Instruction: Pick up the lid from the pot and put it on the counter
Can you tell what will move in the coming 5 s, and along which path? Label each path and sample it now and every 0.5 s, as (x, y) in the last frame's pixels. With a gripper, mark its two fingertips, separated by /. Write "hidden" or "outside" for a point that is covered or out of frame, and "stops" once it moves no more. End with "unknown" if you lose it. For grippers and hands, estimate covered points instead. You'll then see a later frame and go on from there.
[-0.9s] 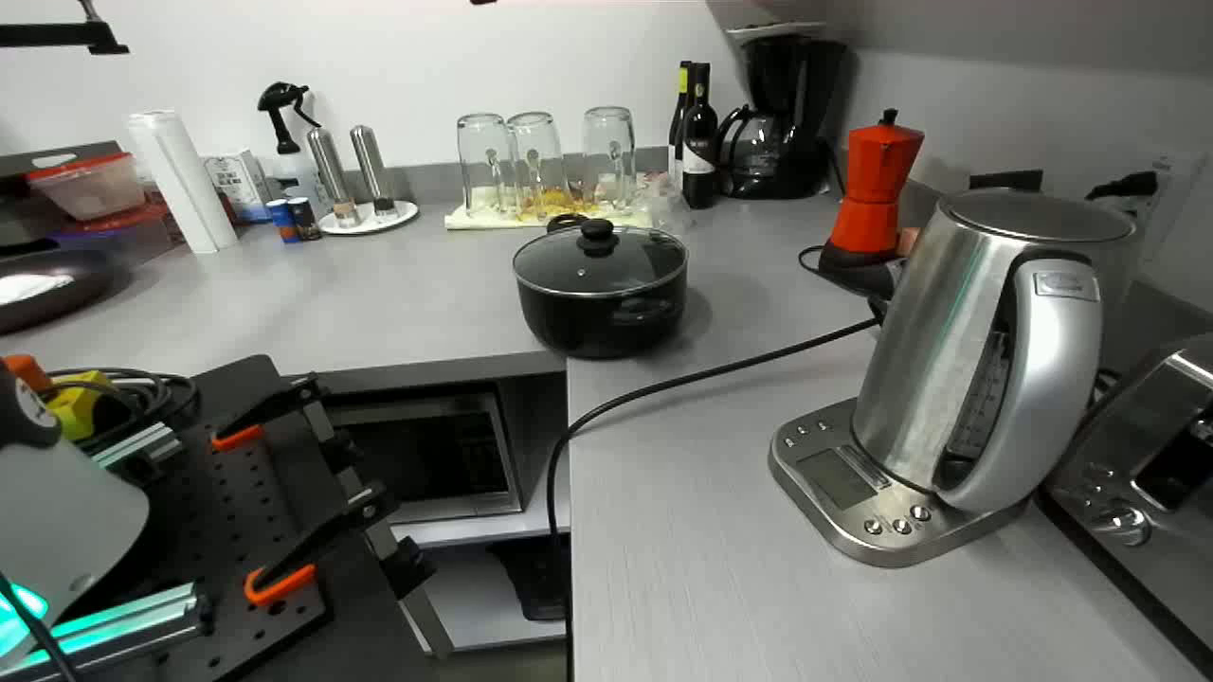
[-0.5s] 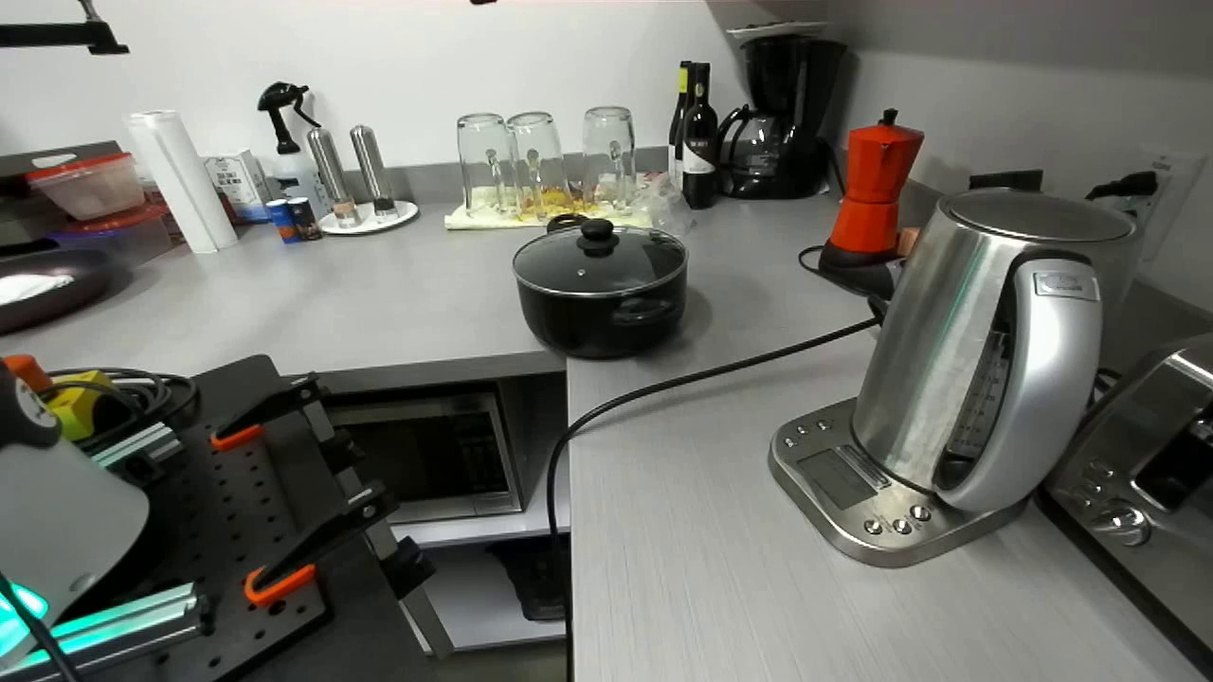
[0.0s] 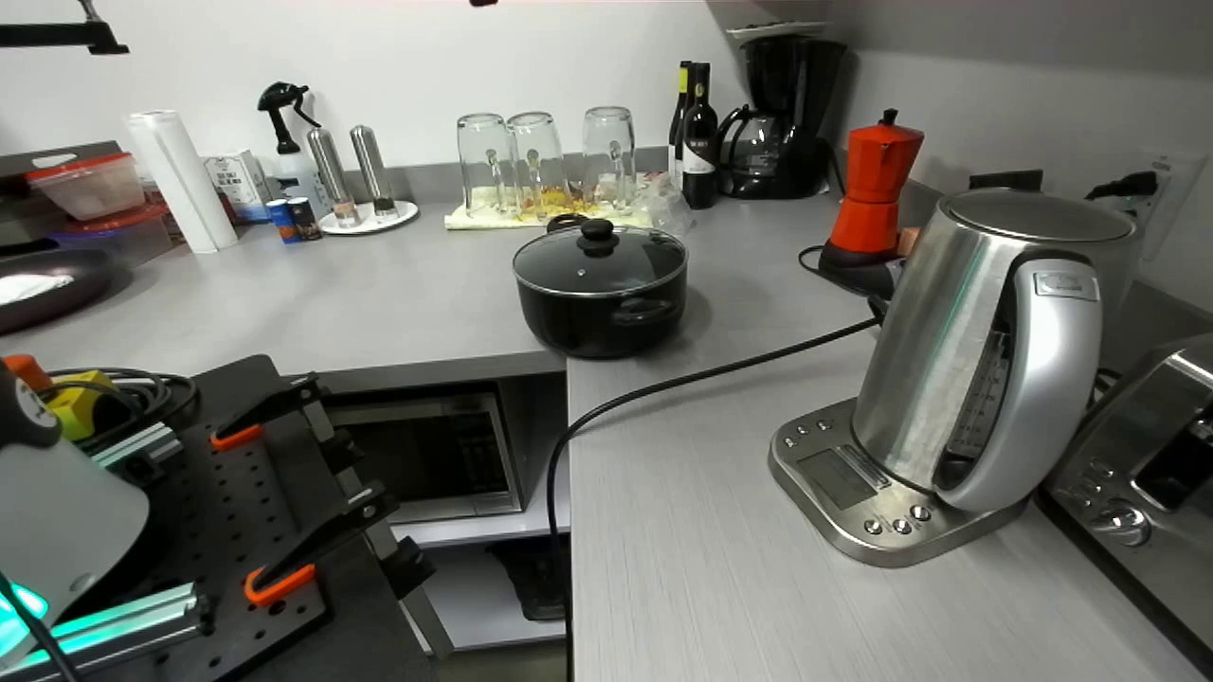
gripper: outside/(493, 10) (565, 33)/(505, 49) (617, 70)/(548, 80) (650, 118)/(581, 123) (641, 153)/(576, 155) (619, 193)/(555, 191) (624, 219)/(562, 215) (629, 224)/(567, 220) (625, 229)/(563, 224) (620, 240)/(567, 235) (614, 238)/(581, 235)

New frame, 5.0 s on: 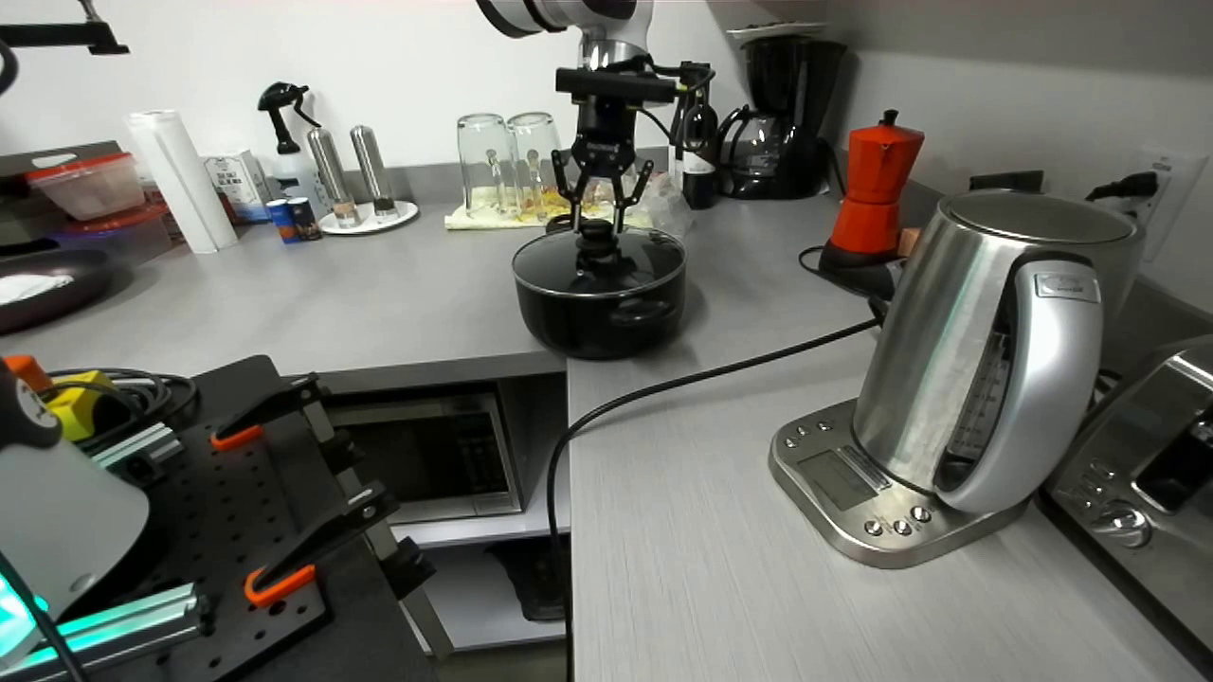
glass pot lid with black knob: (599, 260) (604, 255) (613, 215) (589, 192) (555, 203) (518, 211) (477, 224) (432, 250) (404, 286) (402, 306) (404, 314)
gripper: (614, 238)/(581, 235) (619, 232)/(586, 229) (628, 186)/(593, 187) (602, 161)/(568, 165) (569, 170)/(536, 177) (526, 176)/(497, 186) (488, 194)/(460, 203) (441, 216)/(415, 224) (418, 258)/(392, 265) (416, 280)/(390, 287) (418, 287)/(393, 295)

